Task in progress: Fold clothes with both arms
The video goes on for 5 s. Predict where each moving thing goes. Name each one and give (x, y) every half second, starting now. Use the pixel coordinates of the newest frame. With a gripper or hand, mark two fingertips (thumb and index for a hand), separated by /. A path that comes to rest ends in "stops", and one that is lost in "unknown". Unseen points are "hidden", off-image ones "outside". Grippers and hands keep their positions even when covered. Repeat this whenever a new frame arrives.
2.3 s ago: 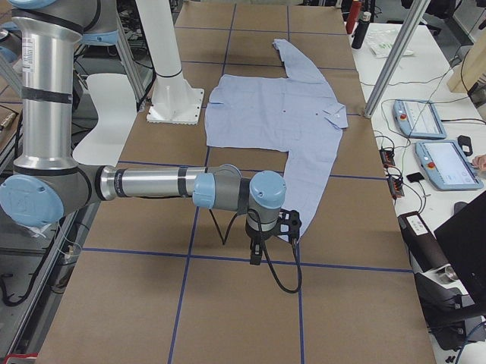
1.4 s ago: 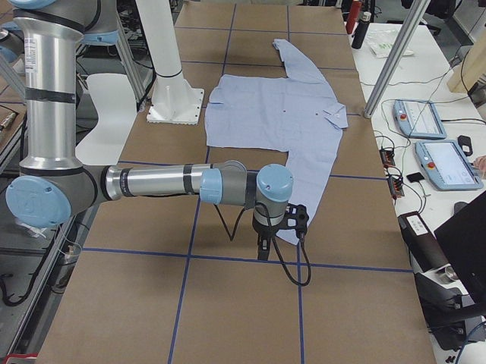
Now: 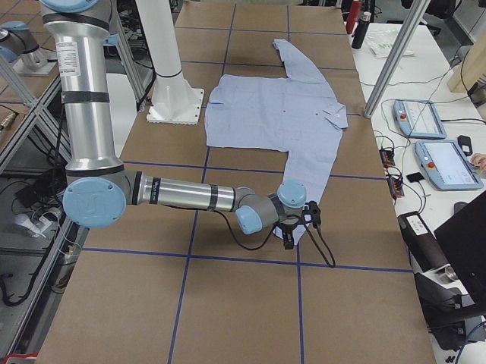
robot's right gripper: (283, 220)/(287, 242) (285, 215)/(289, 236) (282, 215)/(284, 236) (281, 220)/(283, 241) (280, 222)/(282, 242) (279, 224)/(281, 240) (280, 222)/(282, 237) (282, 223)/(282, 231) (284, 221)/(284, 224) (289, 203)/(290, 205) (301, 159)/(302, 161)

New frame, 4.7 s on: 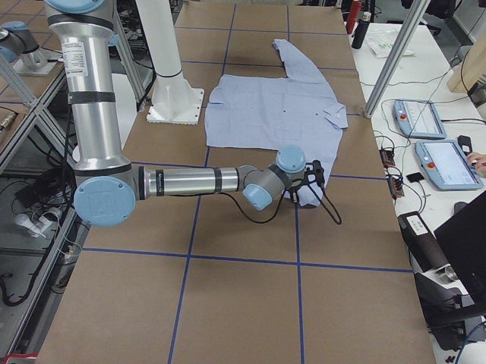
light blue long-sleeved shirt: (282, 121) (281, 116) (280, 112) (279, 109) stops
robot's right gripper: (292, 192)/(293, 193) (307, 143)/(308, 145) (320, 98)/(320, 100) (318, 68)/(318, 69) (314, 64)/(315, 65) (311, 68)/(312, 69) (302, 80)/(303, 81) (298, 85)/(299, 86) (294, 84)/(295, 85) (288, 80)/(292, 85) (286, 75)/(293, 85)

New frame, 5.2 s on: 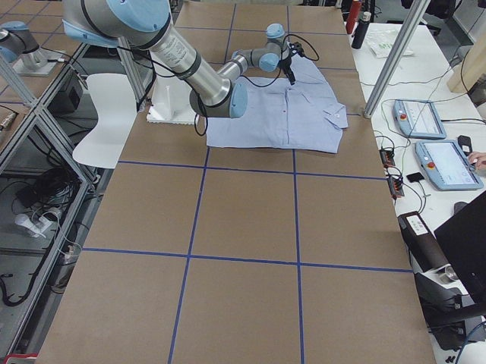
robot's left gripper: outside (286, 1)/(287, 6) (281, 20)/(284, 26) (275, 32)/(280, 38) (275, 35)/(279, 41) (275, 39)/(279, 45) (276, 42)/(279, 46) (278, 44)/(278, 44) (278, 41)/(278, 41) (287, 33)/(287, 33) (297, 30)/(297, 30)
robot's right gripper: (286, 74)/(293, 84) (289, 76)/(295, 87) (293, 84)/(298, 95) (296, 89)/(302, 101) (295, 92)/(301, 104) (295, 93)/(301, 105) (294, 93)/(300, 105) (294, 95)/(299, 107) (293, 101)/(299, 113) (288, 118)/(294, 132) (279, 137)/(285, 151)

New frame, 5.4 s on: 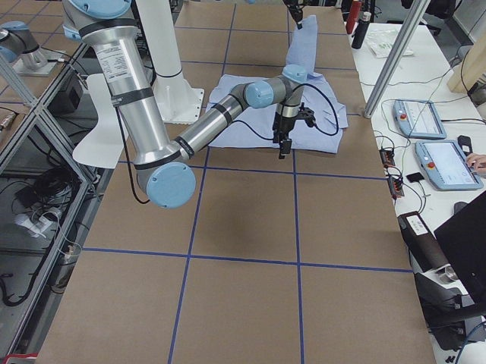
light blue long-sleeved shirt: (278, 103) (278, 105) (278, 108) (277, 110) (276, 112) stops
human hand: (474, 168)/(467, 164) (473, 168)/(467, 163) (473, 168)/(467, 162) (473, 168)/(467, 162) (473, 168)/(467, 162) (473, 168)/(467, 162) (473, 168)/(467, 163) (473, 168)/(468, 163) (474, 166)/(469, 160) (476, 163)/(471, 156) (477, 162)/(472, 155)
robot's left gripper: (302, 29)/(302, 29) (312, 44)/(312, 44) (315, 52)/(316, 52) (303, 63)/(304, 63) (298, 70)/(298, 70) (292, 84)/(293, 84) (283, 95)/(284, 95) (269, 107)/(270, 107) (270, 111)/(270, 111) (271, 109)/(271, 110) (270, 102)/(269, 104)

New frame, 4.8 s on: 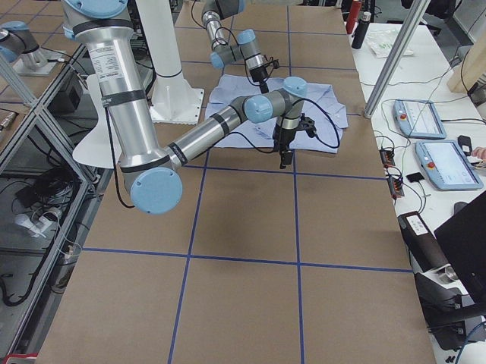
human hand: (477, 162)/(472, 154) (477, 163)/(473, 157) (477, 166)/(472, 161) (478, 169)/(473, 163) (481, 168)/(477, 163) (482, 168)/(479, 163) (480, 168)/(476, 163) (481, 166)/(477, 161) stops
robot's left gripper: (271, 106)/(271, 107) (268, 98)/(267, 101) (263, 84)/(262, 87) (257, 65)/(255, 69) (256, 56)/(255, 61) stops
robot's right gripper: (276, 152)/(282, 168) (276, 147)/(283, 164) (279, 137)/(284, 154) (269, 127)/(271, 144) (243, 123)/(242, 139) (224, 127)/(222, 141) (218, 136)/(216, 149) (214, 137)/(213, 149) (211, 137)/(210, 148) stops

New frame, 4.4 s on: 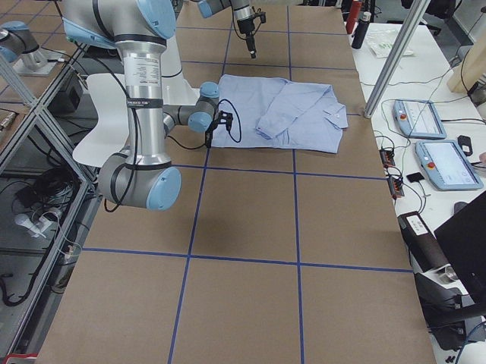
robot's left gripper: (255, 53)/(255, 59) (256, 53)/(255, 58) (256, 53)/(255, 57) (256, 52)/(255, 57) (255, 52)/(255, 57) (245, 56)/(247, 63) (228, 64)/(229, 73) (226, 69)/(226, 77) (226, 71)/(227, 78) stops
robot's right gripper: (210, 138)/(209, 148) (209, 140)/(208, 148) (208, 141)/(207, 148) (207, 144)/(207, 144) (206, 139)/(206, 140) (208, 135)/(208, 136) (209, 133)/(209, 133) stops

